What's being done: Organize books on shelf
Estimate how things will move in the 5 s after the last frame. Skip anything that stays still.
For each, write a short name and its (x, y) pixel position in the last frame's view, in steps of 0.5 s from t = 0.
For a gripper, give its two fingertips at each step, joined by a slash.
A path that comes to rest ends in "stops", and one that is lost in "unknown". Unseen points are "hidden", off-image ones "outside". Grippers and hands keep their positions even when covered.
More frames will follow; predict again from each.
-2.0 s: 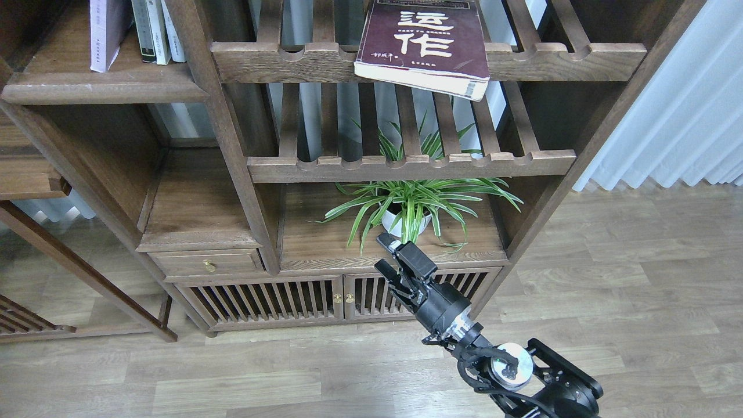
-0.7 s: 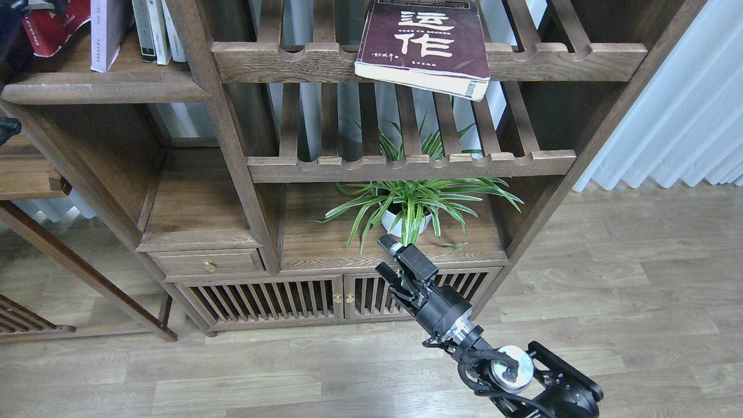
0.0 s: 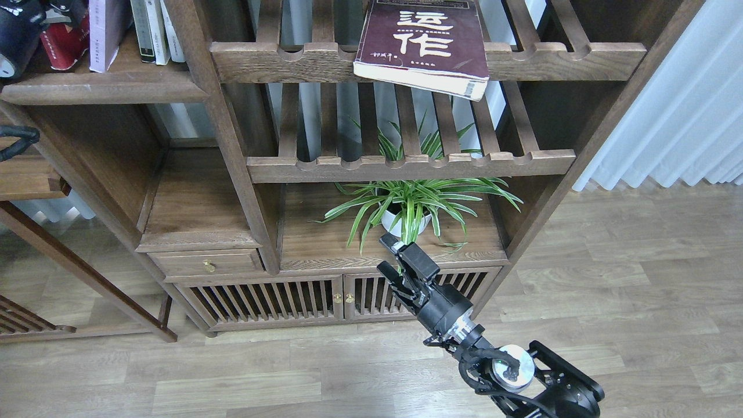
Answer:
robot's left gripper: outside outside outside outside outside outside outside/(209, 34) (174, 22)/(251, 58) (190, 30)/(265, 65) stops
robot's right gripper: (400, 237)/(363, 265) (400, 238)/(363, 266) (399, 239)/(363, 266) (400, 238)/(364, 265) (422, 188)/(381, 212) (478, 143)/(430, 161) (490, 86)/(437, 105) (489, 59)/(433, 79) (468, 50)/(415, 71) (453, 46)/(427, 57) (451, 46)/(448, 47)

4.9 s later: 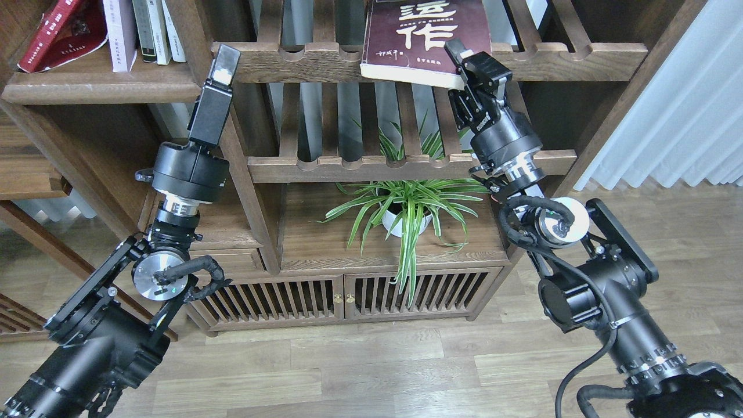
maroon book with white Chinese characters: (426, 29) (448, 32) (446, 56) (401, 93) (366, 114) (351, 132) (340, 142) (334, 140) (344, 128) stops
robot's left gripper: (195, 34)/(269, 69) (192, 43)/(265, 71) (216, 55)/(283, 82) (260, 65)/(320, 96) (269, 84)/(324, 117) (281, 107)/(331, 137) (285, 111)/(332, 140) (293, 107)/(333, 132) (284, 107)/(318, 129) (307, 105)/(324, 117) (327, 108)/(330, 111)
robot's right gripper: (449, 46)/(446, 47) (475, 35)/(472, 36) (475, 78)/(472, 79) (417, 126)/(415, 128) (397, 138)/(394, 139) (371, 158)/(369, 160) (359, 174)/(357, 176) (363, 170)/(360, 172) (374, 149)/(372, 151) (368, 150)/(365, 152) (374, 152)/(364, 159)

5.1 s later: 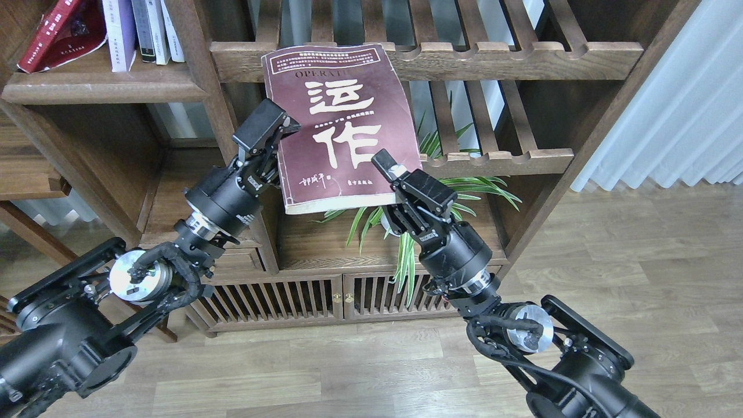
maroon book with white Chinese characters: (341, 128) (322, 115) (280, 83) (179, 47) (86, 26) (10, 8) hidden hidden hidden hidden hidden
robot's left gripper: (321, 108)/(325, 111) (297, 105)/(300, 107) (264, 57)/(266, 59) (145, 3)/(146, 6) outside outside outside outside outside outside outside
robot's right gripper: (377, 152)/(363, 163) (432, 136)/(392, 159) (470, 144)/(431, 159) (471, 152)/(432, 167) (462, 161)/(424, 176) (454, 167)/(416, 184) stops

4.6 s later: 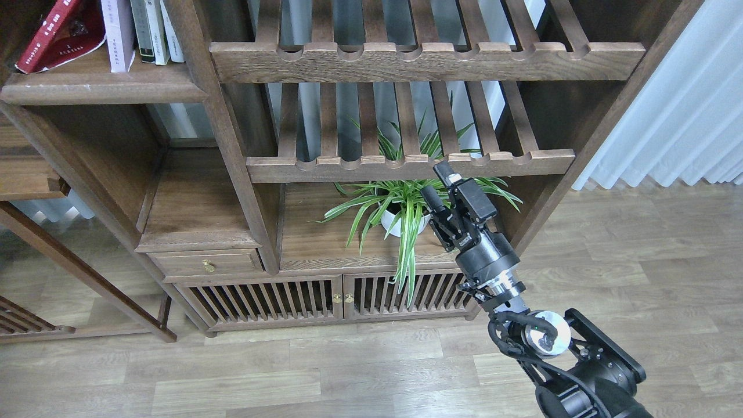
robot's left gripper: outside outside outside outside outside outside outside outside outside (219, 23)/(297, 63) (279, 110)/(341, 148)
robot's right gripper: (449, 167)/(411, 185) (451, 168)/(412, 186) (442, 170)/(403, 187) (443, 171)/(404, 188) (445, 176)/(405, 193) (444, 176)/(405, 193) (445, 175)/(405, 192) (445, 170)/(405, 187) (442, 162)/(399, 182) (429, 151)/(383, 172) (428, 145)/(382, 166)

